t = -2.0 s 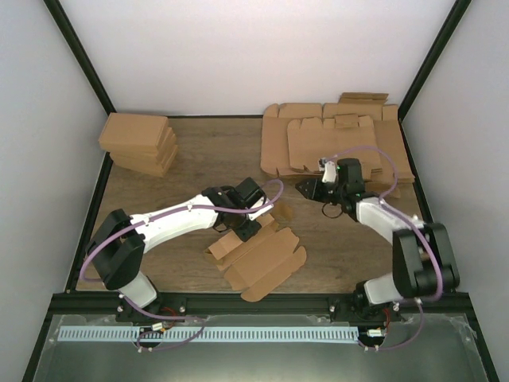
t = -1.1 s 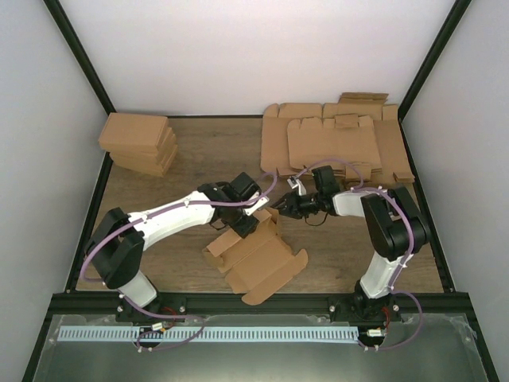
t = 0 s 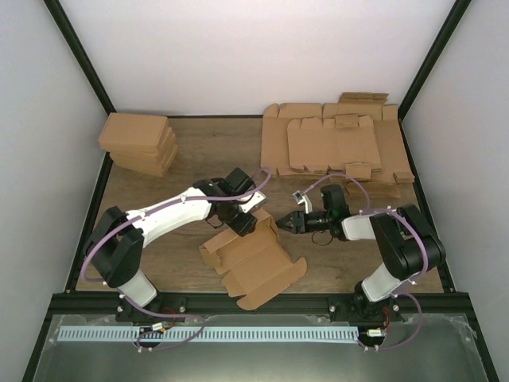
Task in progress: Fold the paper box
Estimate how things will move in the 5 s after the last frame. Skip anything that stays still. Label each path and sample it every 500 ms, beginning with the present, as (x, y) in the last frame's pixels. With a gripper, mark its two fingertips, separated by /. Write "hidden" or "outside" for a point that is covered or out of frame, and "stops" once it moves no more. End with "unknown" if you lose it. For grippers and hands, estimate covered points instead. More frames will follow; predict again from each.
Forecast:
unfolded brown cardboard box: (254, 259) (258, 262) (266, 267) (268, 270) (269, 270) (271, 270) (272, 269) (275, 269) (277, 270) (279, 270) (281, 270)
robot's left gripper: (243, 221)/(253, 230) (244, 220)/(254, 230) (246, 225)/(255, 236) (248, 225)/(255, 235) (253, 226)/(258, 234) (259, 226)/(264, 233) (262, 227)/(267, 234) (268, 230)/(273, 237) (271, 232)/(275, 239) (273, 235)/(278, 242) (275, 235)/(279, 241)
robot's right gripper: (275, 224)/(280, 224) (267, 229)/(273, 227) (267, 228)/(277, 223) (267, 229)/(278, 223) (268, 230)/(278, 226) (267, 233)/(279, 228) (268, 234)/(280, 229) (277, 236)/(291, 232) (279, 230)/(292, 222) (279, 229)/(293, 224) (286, 219)/(299, 218)

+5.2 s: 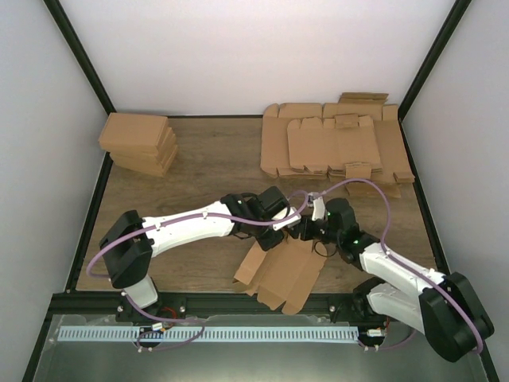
robot's left gripper: (275, 235)/(279, 241) (276, 235)/(281, 243) (265, 211)/(278, 221) (267, 226)/(274, 229) (270, 229)/(274, 231) (272, 231)/(276, 233) (272, 231)/(277, 233) (267, 224)/(272, 226) (268, 225)/(273, 227) stops
robot's right gripper: (280, 222)/(292, 220) (282, 226)/(290, 225) (283, 228)/(290, 227) (283, 227)/(290, 227) (284, 229)/(291, 230) (283, 232)/(292, 233) (283, 235)/(290, 237) (281, 231)/(286, 233) (281, 232)/(287, 234) (281, 230)/(292, 231) (288, 221)/(304, 223)

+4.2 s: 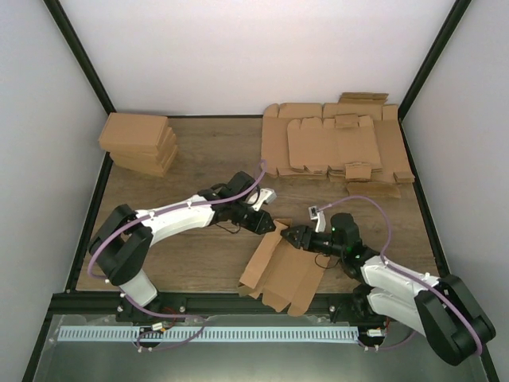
robot's right gripper: (281, 232)/(289, 235) (282, 227)/(296, 227) (300, 218)/(313, 221) (293, 231)/(302, 233) (285, 236)/(296, 236) (280, 238)/(290, 234) (280, 234)/(291, 230) (276, 230)/(291, 220) (272, 231)/(286, 219) (275, 231)/(293, 217) (285, 223)/(305, 215)

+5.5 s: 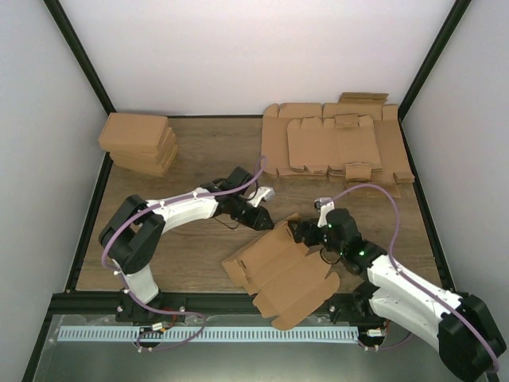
unfolded brown cardboard box: (282, 271) (283, 271) (283, 271) (286, 270) (288, 267) (287, 267) (287, 267) (285, 267) (274, 257) (263, 246) (259, 242)
robot's left gripper: (268, 225)/(273, 227) (268, 226)/(273, 228) (269, 227)/(274, 229) (268, 227)/(275, 230) (269, 227)/(277, 234) (251, 218)/(267, 227) (253, 226)/(266, 233) (254, 231)/(255, 232) (245, 210)/(246, 211) (242, 200)/(242, 200) (249, 209)/(249, 209)
robot's right gripper: (288, 223)/(310, 221) (287, 225)/(307, 222) (289, 229)/(308, 227) (292, 228)/(302, 226) (289, 225)/(294, 224) (289, 225)/(294, 223) (289, 223)/(295, 221) (290, 222)/(295, 220) (290, 203)/(297, 201) (291, 184)/(301, 186) (275, 194)/(283, 196)

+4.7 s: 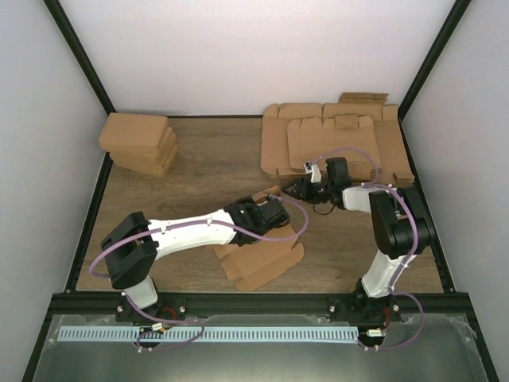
unfolded brown cardboard box: (258, 241) (261, 242) (251, 227) (245, 211) (240, 195) (240, 193) (241, 194) (243, 194) (243, 195) stops
robot's left gripper: (245, 203)/(245, 204) (249, 208)/(250, 209) (236, 192)/(236, 192) (234, 190)/(235, 190) (231, 168)/(232, 169) (234, 171)/(234, 171) (231, 169)/(231, 170) stops
robot's right gripper: (282, 189)/(291, 192) (282, 206)/(291, 208) (281, 224)/(295, 227) (275, 248)/(284, 252) (249, 220)/(253, 222) (247, 210)/(252, 213) (263, 200)/(272, 202) (264, 156)/(276, 159) (262, 156)/(271, 155) (253, 153)/(256, 153) (259, 160)/(259, 160)

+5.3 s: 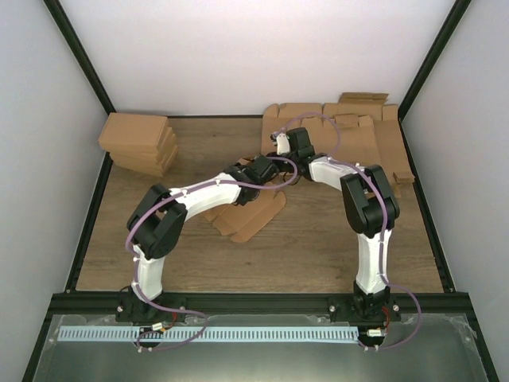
unfolded brown cardboard box: (246, 201) (253, 203) (252, 210) (253, 216) (256, 218) stops
robot's left gripper: (230, 173)/(231, 174) (233, 175)/(234, 175) (235, 178)/(236, 178) (243, 187)/(243, 188) (244, 192)/(244, 193) stops
robot's right gripper: (261, 162)/(261, 162) (262, 161)/(263, 161) (264, 170)/(264, 170) (269, 186)/(270, 186) (269, 191)/(273, 191) (277, 181)/(286, 182) (281, 171)/(289, 173) (269, 185)/(275, 184) (268, 195)/(274, 194) (268, 196)/(274, 194) (273, 193)/(280, 191)

